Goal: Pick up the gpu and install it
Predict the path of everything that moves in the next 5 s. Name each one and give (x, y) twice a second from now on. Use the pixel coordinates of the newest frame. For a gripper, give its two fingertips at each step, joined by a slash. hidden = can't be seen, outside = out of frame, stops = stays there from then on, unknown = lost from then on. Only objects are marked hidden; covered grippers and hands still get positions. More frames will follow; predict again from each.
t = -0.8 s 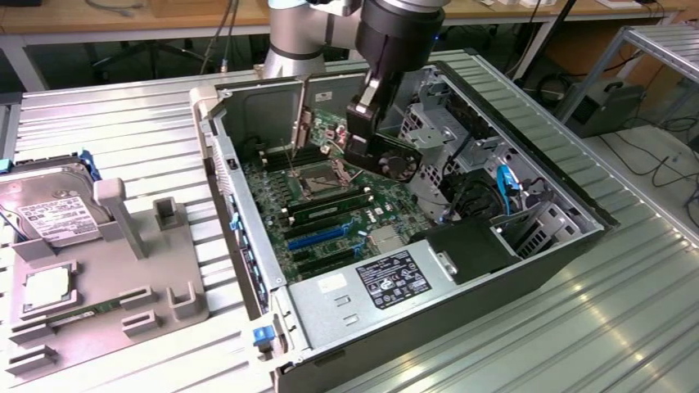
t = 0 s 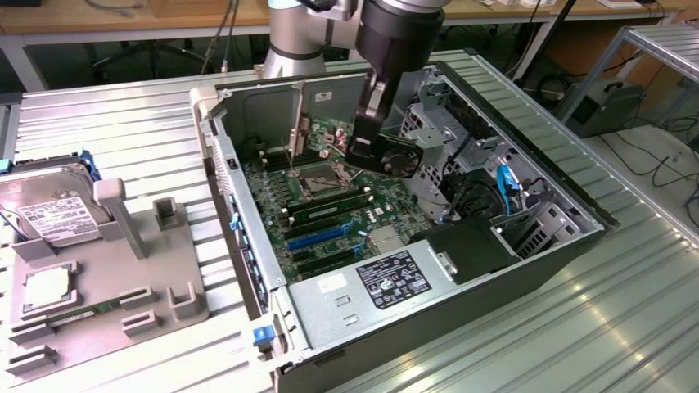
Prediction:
graphics card with black fan: (355, 145) (355, 146) (355, 147) (355, 147) (355, 148) (355, 149) (355, 151) (355, 154) (355, 166) (340, 175) (326, 183)
gripper: (365, 144)/(361, 154) (364, 145)/(362, 154) (364, 145)/(363, 155) (363, 145)/(363, 155) (363, 144)/(364, 155) (362, 144)/(364, 155) (361, 144)/(365, 155) (361, 146)/(366, 156) (364, 157)/(369, 168) (346, 169)/(350, 180) (334, 175)/(338, 187)

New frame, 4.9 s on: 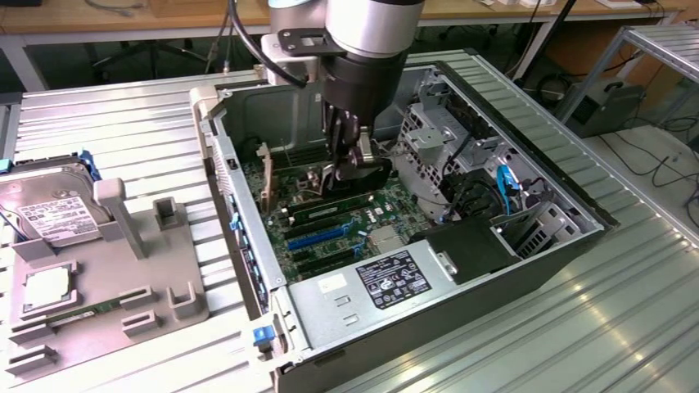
graphics card with black fan: (327, 182) (325, 187) (324, 191) (323, 195) (322, 199) (321, 203) (319, 207) (317, 210) (316, 213) stops
gripper: (335, 174)/(339, 186) (332, 179)/(337, 190) (331, 183)/(335, 194) (329, 188)/(334, 199) (329, 193)/(333, 204) (328, 198)/(332, 209) (327, 202)/(331, 213) (325, 206)/(329, 217) (321, 209)/(325, 221) stops

